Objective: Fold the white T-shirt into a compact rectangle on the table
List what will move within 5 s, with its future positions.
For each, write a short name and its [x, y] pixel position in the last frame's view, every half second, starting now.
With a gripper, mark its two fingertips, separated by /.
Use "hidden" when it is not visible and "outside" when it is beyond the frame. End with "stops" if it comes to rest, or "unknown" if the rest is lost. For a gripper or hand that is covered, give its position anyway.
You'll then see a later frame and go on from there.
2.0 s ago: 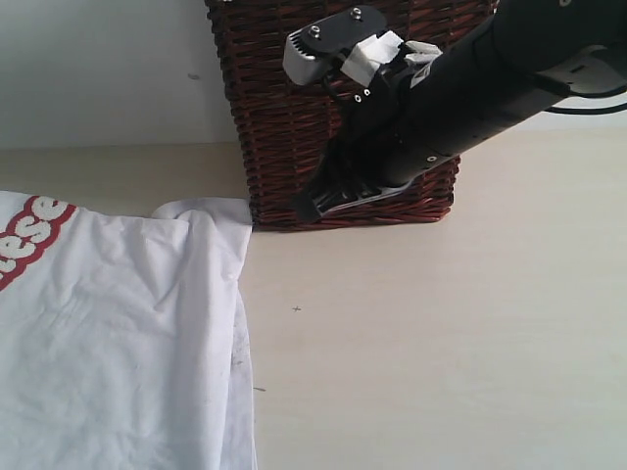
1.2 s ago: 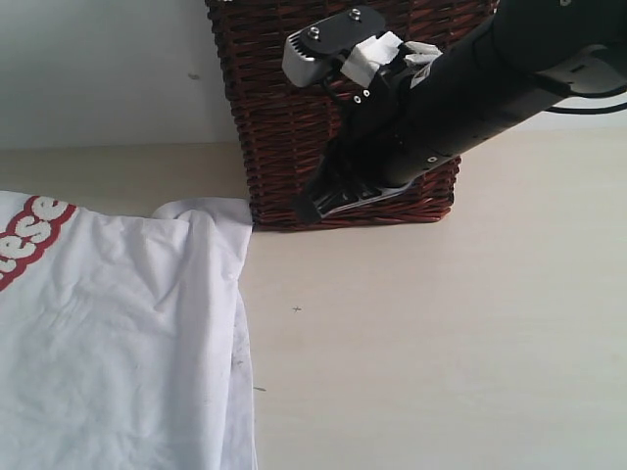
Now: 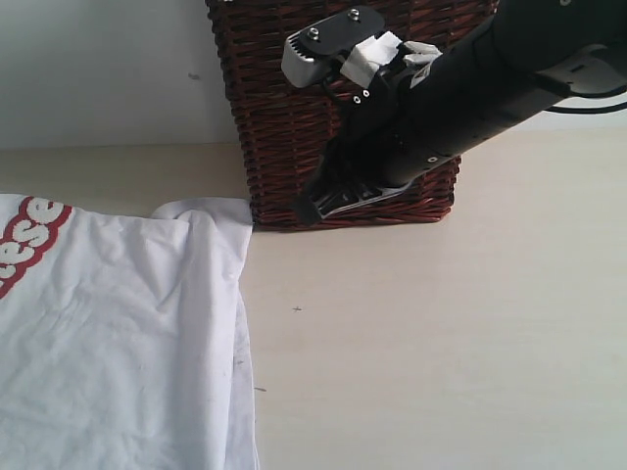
white T-shirt with red lettering: [118, 338] [118, 338] [114, 340] [100, 349] [100, 349] [100, 349] [102, 350] [108, 354] stops

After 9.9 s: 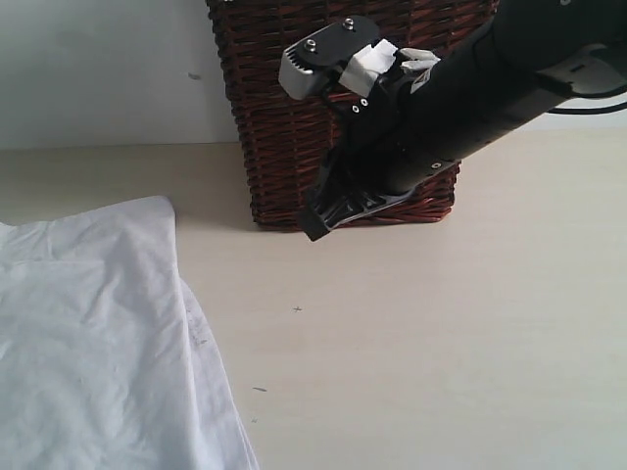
white T-shirt with red lettering: [108, 352] [108, 352] [108, 352] [114, 349] [134, 350] [143, 351] [144, 351] [146, 349] [163, 349] stops
robot's left gripper: outside outside outside outside outside [9, 189]/[10, 189] [57, 183]/[58, 183] [58, 172]/[58, 172] [59, 168]/[59, 169] [74, 206]/[74, 207] [66, 307]/[66, 307]
robot's right gripper: [310, 207]/[310, 207] [270, 250]/[270, 250] [214, 337]/[214, 336] [226, 357]/[227, 356] [280, 372]/[280, 371] [265, 303]/[266, 302] [242, 302]/[268, 285] [266, 294]/[267, 293] [326, 269]/[328, 268] [283, 331]/[307, 306] [310, 236]/[339, 210]

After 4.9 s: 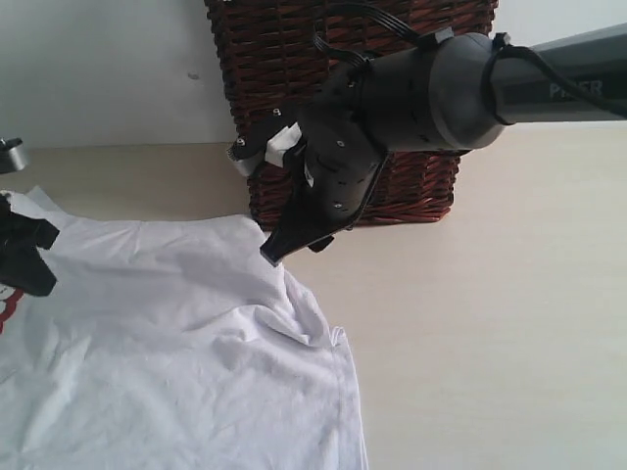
white T-shirt with red lettering: [168, 351] [168, 351] [167, 351] [166, 351] [161, 355] [156, 359] stops
robot's left gripper: [77, 281]/[77, 281] outside outside outside outside outside outside outside outside stops
robot's right gripper: [304, 246]/[333, 219] [332, 218]/[363, 194] [331, 204]/[363, 181] [327, 208]/[359, 185] [327, 208]/[359, 184] [327, 208]/[359, 185] [294, 261]/[323, 239] [277, 285]/[295, 273] [274, 315]/[300, 294] [271, 318]/[298, 297] [292, 301]/[294, 300]

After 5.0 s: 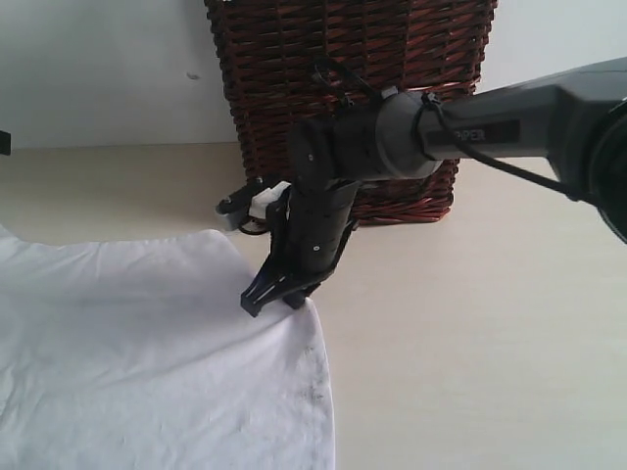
white T-shirt with red lettering: [156, 359] [141, 382] [135, 392] [135, 392] [135, 392] [135, 391] [149, 374] [177, 343] [181, 343] [184, 343] [186, 343]
robot's left gripper: outside outside outside outside outside outside outside outside outside [29, 254]/[30, 254] [36, 292]/[36, 292]
robot's right gripper: [292, 301]/[294, 300] [223, 359]/[225, 356] [237, 414]/[239, 397] [147, 281]/[186, 237] [138, 329]/[178, 289] [161, 348]/[183, 324] [179, 296]/[181, 294] [264, 204]/[269, 199] [292, 217]/[308, 200] [334, 251]/[335, 251] [350, 228]/[350, 227]

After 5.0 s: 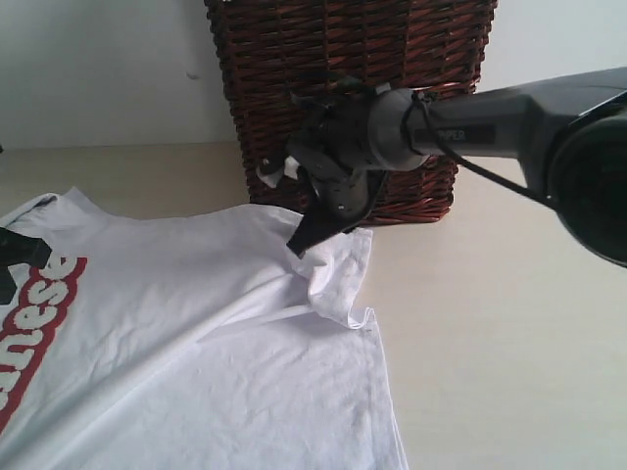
white T-shirt with red lettering: [186, 343] [186, 343] [186, 343] [186, 343] [202, 344] [219, 345] [225, 346] stops
robot's left gripper: [36, 292]/[36, 292] [97, 330]/[98, 330] [207, 451]/[207, 452] [134, 292]/[135, 292] [133, 274]/[134, 274] [135, 270]/[135, 270] [136, 278]/[137, 278] [134, 283]/[134, 283] [120, 262]/[121, 262] [113, 239]/[114, 240] outside
robot's right gripper: [350, 228]/[350, 227] [294, 192]/[294, 192] [358, 210]/[358, 209] outside outside outside outside [421, 295]/[421, 294] [424, 299]/[425, 298] [441, 188]/[443, 187] [480, 131]/[483, 129]

